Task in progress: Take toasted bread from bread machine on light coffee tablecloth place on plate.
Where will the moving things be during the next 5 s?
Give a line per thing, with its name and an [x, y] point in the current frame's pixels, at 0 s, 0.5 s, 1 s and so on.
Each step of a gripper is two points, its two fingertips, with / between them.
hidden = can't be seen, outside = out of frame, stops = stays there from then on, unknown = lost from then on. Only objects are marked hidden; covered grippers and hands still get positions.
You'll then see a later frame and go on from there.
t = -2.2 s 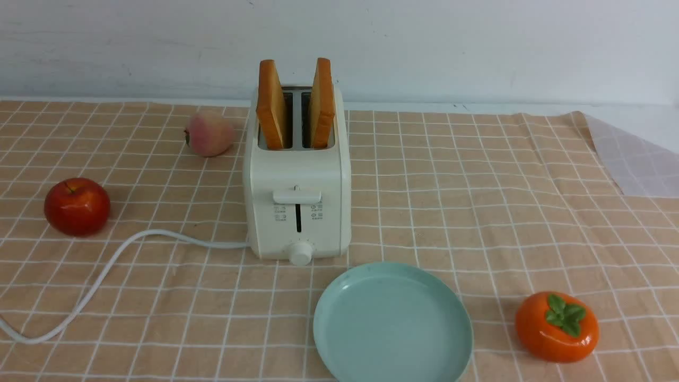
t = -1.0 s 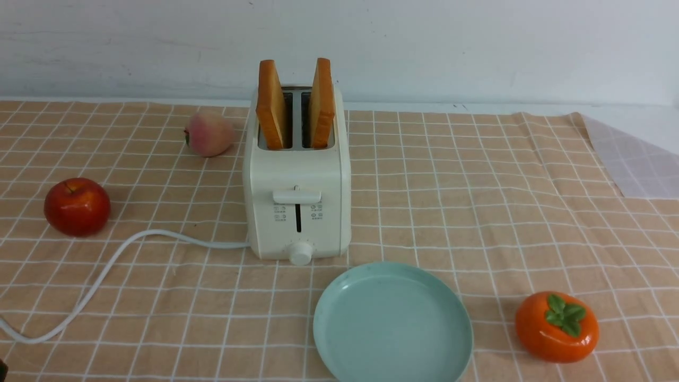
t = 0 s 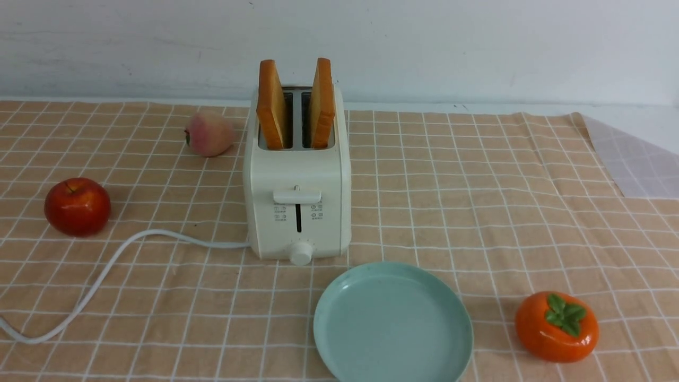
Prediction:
toasted bread slice: [323, 108] [323, 108] [323, 108] [323, 108] [324, 108] [324, 108] hidden [462, 229] [394, 293] [391, 305] [392, 308]
robot's left gripper: outside outside outside/[12, 365] outside [68, 347]/[97, 342] [62, 344]/[92, 340] [66, 224]/[93, 217] [66, 218]/[93, 211] [67, 233]/[95, 226] [113, 174]/[139, 167] [225, 94]/[260, 85]
robot's right gripper: outside outside [533, 196]/[559, 196] [371, 96]/[394, 98] [311, 105]/[349, 101] [326, 68]/[335, 68] outside [421, 236]/[428, 239] [390, 263]/[410, 275] [457, 138]/[494, 143] [503, 117]/[545, 100]

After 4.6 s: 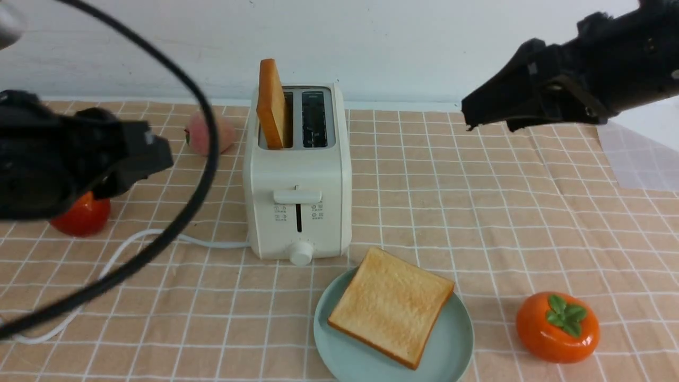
toasted bread slice: [272, 109] [272, 109] [270, 109] [268, 108] [299, 177] [347, 254] [410, 287] [383, 288] stops
robot's left gripper: [141, 161]/[168, 154] [236, 92]/[270, 84] [255, 104]/[282, 98] [263, 97]/[271, 95] [169, 1]/outside [347, 226]/[354, 223] [382, 256]/[392, 252] [316, 259]/[367, 252] [215, 233]/[246, 230] [168, 263]/[168, 263] outside
robot's right gripper: [464, 115]/[500, 117] [511, 120]/[554, 102] [528, 129]/[572, 107] [530, 136]/[573, 114] [532, 145]/[575, 123] [525, 145]/[567, 124] [522, 149]/[563, 129] [519, 151]/[559, 131] [529, 171]/[560, 154] [630, 163]/[630, 163] outside

